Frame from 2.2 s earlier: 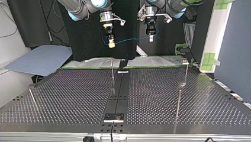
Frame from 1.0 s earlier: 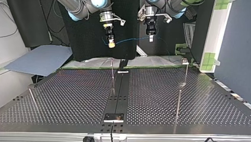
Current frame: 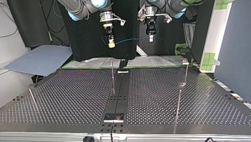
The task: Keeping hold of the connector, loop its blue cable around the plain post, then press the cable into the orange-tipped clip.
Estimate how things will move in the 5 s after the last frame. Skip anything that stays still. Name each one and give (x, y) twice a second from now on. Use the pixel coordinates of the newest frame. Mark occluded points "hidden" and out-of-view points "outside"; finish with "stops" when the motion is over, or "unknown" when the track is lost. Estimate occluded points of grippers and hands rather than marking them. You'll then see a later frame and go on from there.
robot's right gripper: (112, 45) (112, 45) (112, 45) (112, 45) (112, 45) (112, 45) (112, 45) (112, 45) (112, 45) (113, 36) (113, 35)

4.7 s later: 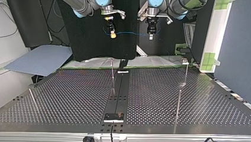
blue cable with connector: (142, 35) (143, 37) (146, 40) (147, 50) (147, 60) (149, 68) (151, 76) (154, 85) (157, 92) (160, 98) (161, 99)
robot's left gripper: (151, 39) (150, 42) (157, 44) (162, 53) (168, 63) (186, 73) (194, 85) (191, 99) (215, 123) (210, 121) (207, 116)
robot's right gripper: (113, 35) (115, 38) (117, 46) (115, 59) (108, 70) (106, 74) (110, 78) (111, 83) (110, 87) (109, 87) (107, 88)

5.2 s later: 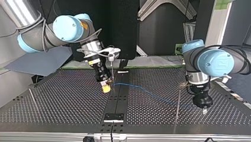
blue cable with connector: (161, 98) (161, 98) (161, 98) (161, 98) (161, 98) (162, 97) (161, 96) (161, 94) (160, 92) (159, 90) (158, 88)
robot's left gripper: (205, 113) (201, 110) (194, 108) (194, 104) (191, 103) (188, 99) (185, 99) stops
robot's right gripper: (108, 87) (109, 86) (110, 85) (112, 81) (113, 78) (114, 74) (115, 70) (119, 62) (120, 56) (118, 52) (113, 48)

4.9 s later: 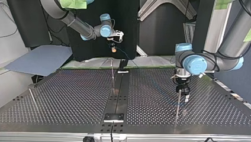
blue cable with connector: (159, 88) (156, 86) (153, 87) (154, 89) (155, 89) (156, 89) (157, 90) stops
robot's left gripper: (184, 99) (183, 99) (184, 99) (183, 99) (183, 99) (183, 99) (182, 99) (181, 98) (172, 93) (172, 80) (183, 82)
robot's right gripper: (115, 49) (109, 42) (109, 39) (106, 42) (103, 43) (100, 46) (97, 51) (95, 50) stops

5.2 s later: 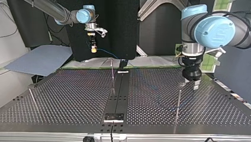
robot's left gripper: (192, 85) (205, 92) (195, 96) (194, 87) (192, 78) (192, 77) (192, 76) (188, 77) (174, 83) (160, 88) (158, 92)

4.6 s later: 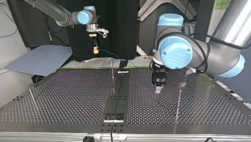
robot's left gripper: (158, 88) (158, 93) (155, 99) (158, 100) (162, 99) (161, 101) (160, 102) (157, 99) (159, 94) (158, 90) (154, 85)

